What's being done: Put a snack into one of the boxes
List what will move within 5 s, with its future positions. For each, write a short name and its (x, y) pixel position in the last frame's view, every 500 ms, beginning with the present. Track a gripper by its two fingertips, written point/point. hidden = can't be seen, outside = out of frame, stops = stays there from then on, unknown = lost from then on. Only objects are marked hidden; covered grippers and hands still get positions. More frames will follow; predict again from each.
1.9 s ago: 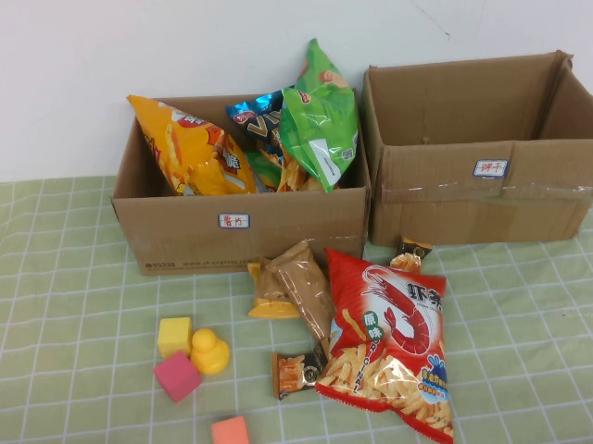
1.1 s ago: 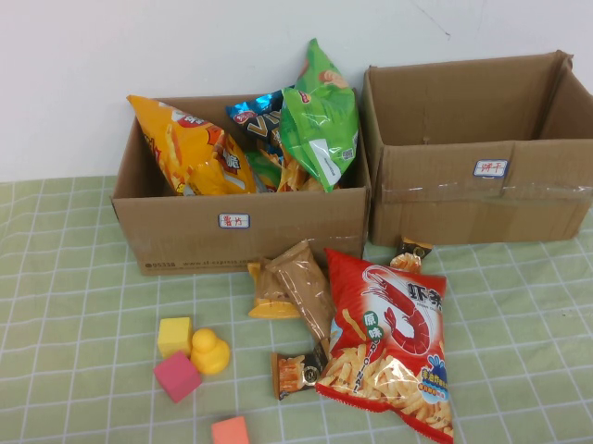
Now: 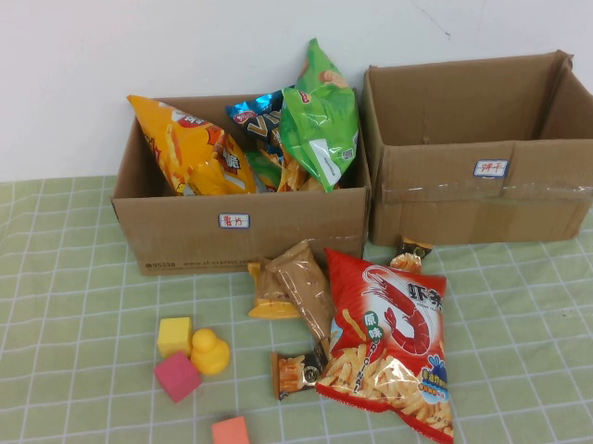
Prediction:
red shrimp chips bag: (386, 340) (386, 340) (386, 340) (386, 340) (386, 340) (386, 341) (386, 343) (383, 348) (374, 367) stops
robot's right gripper: outside outside outside outside (463, 311)/(488, 300) (370, 335)/(410, 315) (377, 330)/(399, 318) (387, 316)/(388, 315) (375, 339)/(404, 326) (380, 373)/(430, 357) (374, 384)/(422, 368)

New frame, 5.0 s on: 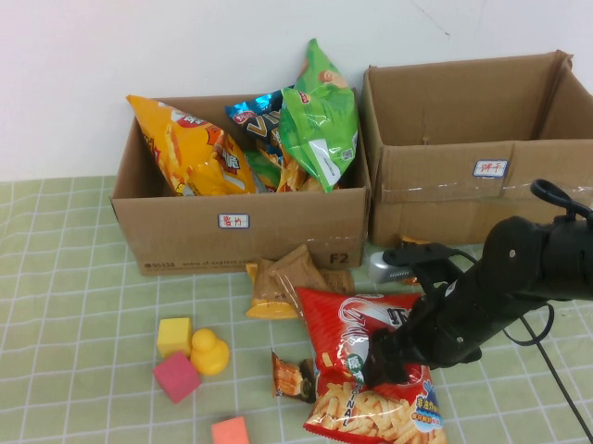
red shrimp chips bag: (371, 369) (344, 288) (317, 206) (282, 89) (232, 69) (211, 67) (211, 90) (210, 95) stops
black and orange snack packet: (304, 380) (296, 383) (288, 387) stops
robot's right gripper: (374, 384)/(422, 368) (380, 377)/(413, 366) (374, 286)/(404, 274) (309, 35)/(342, 36) (240, 20)/(269, 15) (213, 56)/(243, 48) (208, 56)/(252, 43) outside (310, 201)/(310, 200) (456, 264)/(456, 263) (513, 213)/(513, 212)

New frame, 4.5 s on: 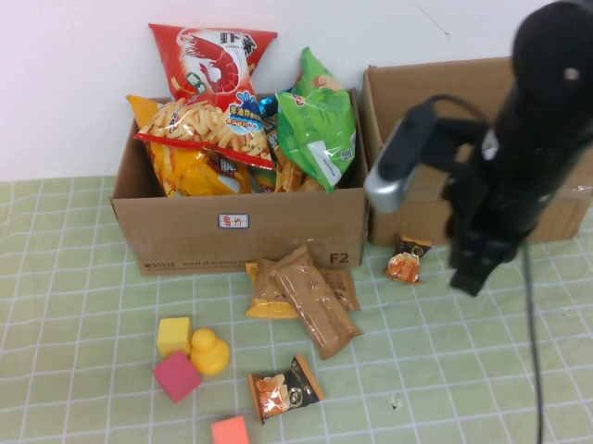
robot's left gripper: outside outside outside outside outside outside outside outside (240, 354)/(240, 354) (282, 365)/(307, 410) (277, 367)/(301, 414)
robot's right gripper: (456, 264)/(456, 263) (513, 213)/(513, 212) outside outside outside (590, 349)/(590, 349) outside outside outside outside outside

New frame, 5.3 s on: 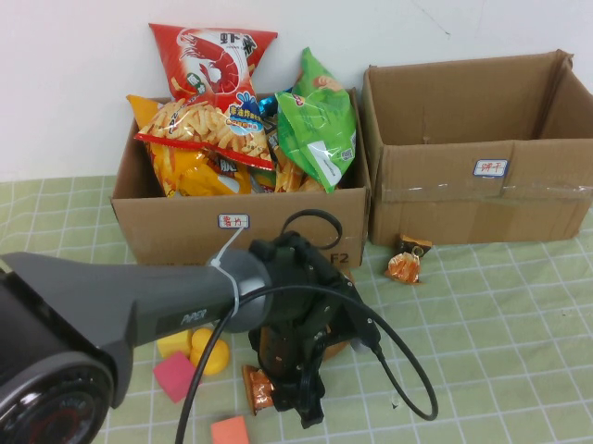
black and orange snack packet: (280, 386) (343, 281) (497, 74) (517, 54) hidden hidden hidden hidden hidden hidden hidden
robot's left gripper: (282, 373)/(298, 408) (342, 276)/(360, 302) outside/(544, 19) (452, 57)/(495, 84) (483, 52)/(490, 57) (263, 55)/(264, 55) (148, 37)/(149, 38) outside outside outside outside

